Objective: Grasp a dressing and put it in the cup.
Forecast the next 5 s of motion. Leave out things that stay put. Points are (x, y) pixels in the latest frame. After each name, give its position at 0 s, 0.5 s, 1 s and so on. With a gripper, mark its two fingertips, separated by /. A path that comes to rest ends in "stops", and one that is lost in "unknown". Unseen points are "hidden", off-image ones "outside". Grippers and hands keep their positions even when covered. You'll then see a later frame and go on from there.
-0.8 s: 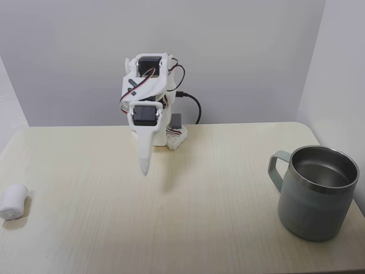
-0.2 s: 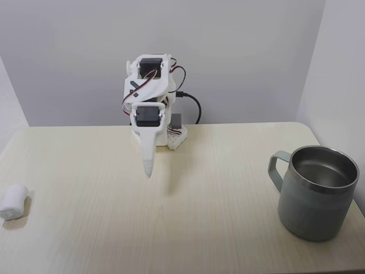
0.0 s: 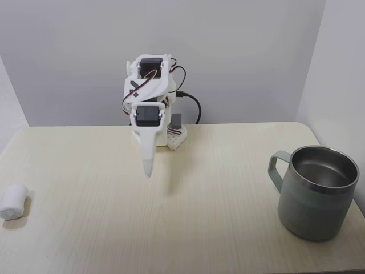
white gauze roll: (14, 202) (14, 202) (14, 202) (15, 201) (18, 201) (49, 164) (86, 119) (124, 73) (237, 83) (278, 104) (302, 129)
white robot gripper: (149, 174)/(148, 177) (95, 101)/(91, 99) (38, 140)/(26, 142) (23, 169)/(2, 178) (37, 190)/(6, 208) (66, 163)/(40, 175) (97, 122)/(83, 128) (129, 82)/(126, 81) (238, 89)/(252, 87) (278, 109)/(294, 108) (299, 132)/(317, 133)

